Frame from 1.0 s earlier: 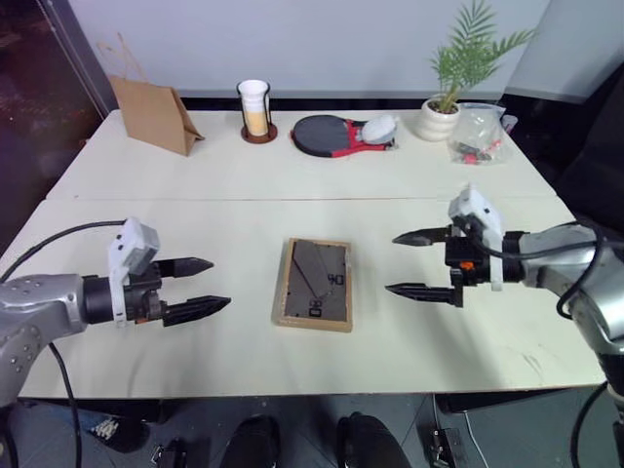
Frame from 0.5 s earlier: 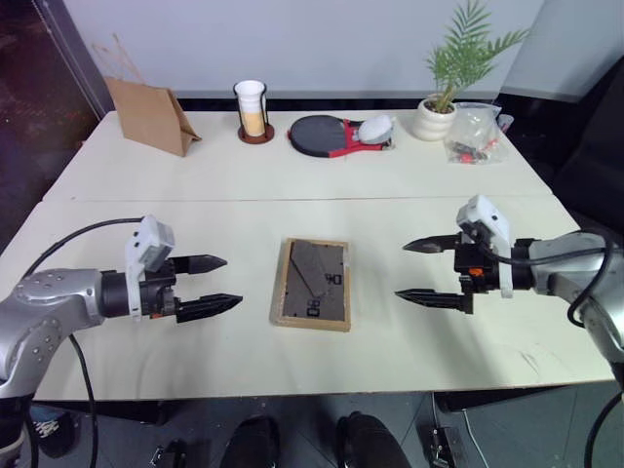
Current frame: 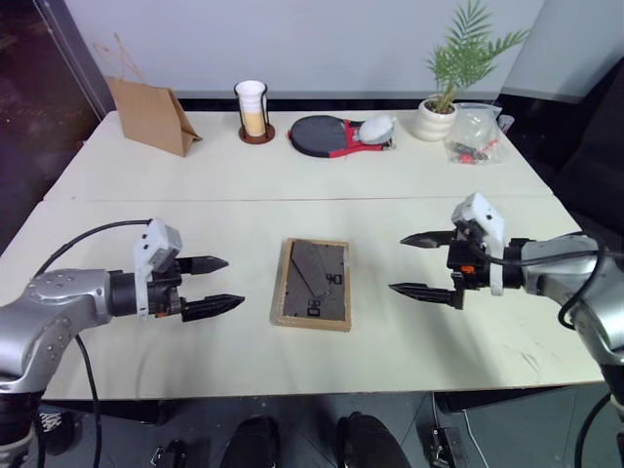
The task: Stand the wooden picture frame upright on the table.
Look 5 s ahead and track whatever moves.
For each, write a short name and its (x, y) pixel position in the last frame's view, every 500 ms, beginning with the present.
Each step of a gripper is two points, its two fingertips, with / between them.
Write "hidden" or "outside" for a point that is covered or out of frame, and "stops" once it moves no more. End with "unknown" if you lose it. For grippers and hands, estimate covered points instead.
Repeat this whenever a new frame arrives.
wooden picture frame: (314, 284) (314, 284) (303, 285) (289, 286) (284, 287) (284, 287) (288, 278) (284, 268) (284, 261) (284, 253) (286, 245)
left gripper: (246, 297)/(229, 263) (246, 277)/(245, 274) (247, 285)/(245, 283) (242, 291)/(240, 288) (246, 289)/(243, 292) (261, 304)/(256, 308) (274, 304)/(269, 309) (274, 297)/(270, 302) (275, 291)/(271, 296) (276, 285)/(272, 291) (279, 277)/(275, 283)
right gripper: (388, 285)/(400, 242) (378, 256)/(378, 254) (349, 267)/(350, 264) (326, 277)/(327, 274) (333, 290)/(334, 287) (323, 295)/(324, 292) (318, 299)/(319, 296) (304, 285)/(308, 274) (285, 263)/(294, 239) (266, 241)/(280, 204) (297, 232)/(307, 186)

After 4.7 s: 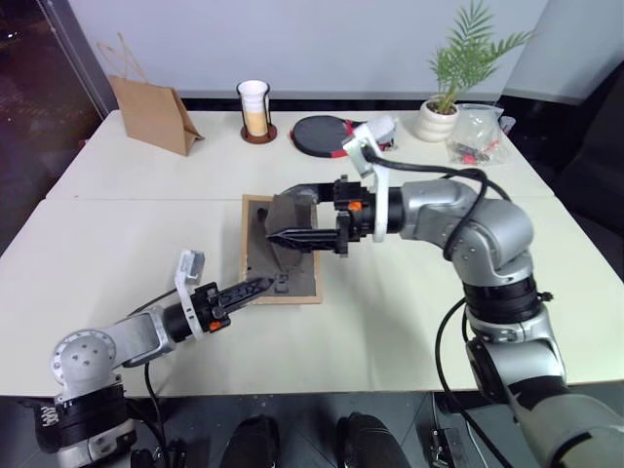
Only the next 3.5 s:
wooden picture frame: (282, 249) (289, 242) (293, 238) (293, 238) (290, 235) (295, 217) (293, 214) (294, 220)
left gripper: (275, 281)/(271, 287) (282, 275)/(278, 281) (286, 271)/(282, 277) (286, 272)/(282, 278) (260, 291)/(245, 283) (238, 302)/(216, 280) (238, 298)/(215, 272) (246, 293)/(222, 267)
right gripper: (265, 237)/(279, 195) (318, 228)/(325, 180) (337, 222)/(338, 178) (305, 220)/(302, 193) (303, 219)/(300, 201) (306, 238)/(309, 220) (303, 258)/(309, 239) (302, 273)/(307, 246)

